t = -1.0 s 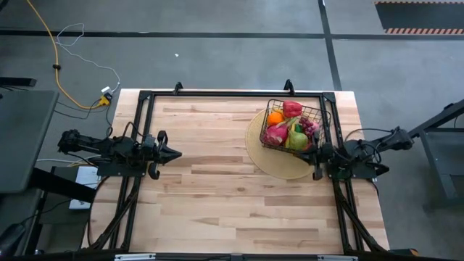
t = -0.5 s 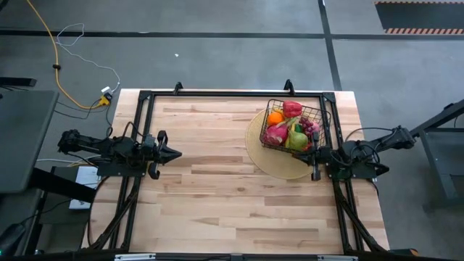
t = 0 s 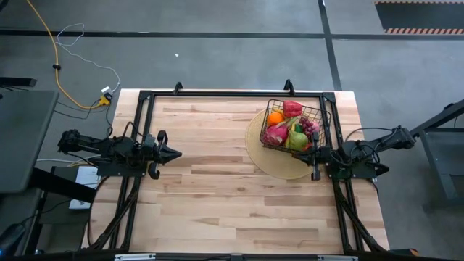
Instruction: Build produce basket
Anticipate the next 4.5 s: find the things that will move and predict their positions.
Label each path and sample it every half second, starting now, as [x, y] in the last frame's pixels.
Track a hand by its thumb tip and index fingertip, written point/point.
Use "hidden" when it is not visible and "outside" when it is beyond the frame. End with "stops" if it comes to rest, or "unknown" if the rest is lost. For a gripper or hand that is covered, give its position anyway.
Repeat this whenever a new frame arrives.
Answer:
human hand: outside outside outside outside outside [0, 235]/[9, 227] [0, 240]/[2, 233] stops

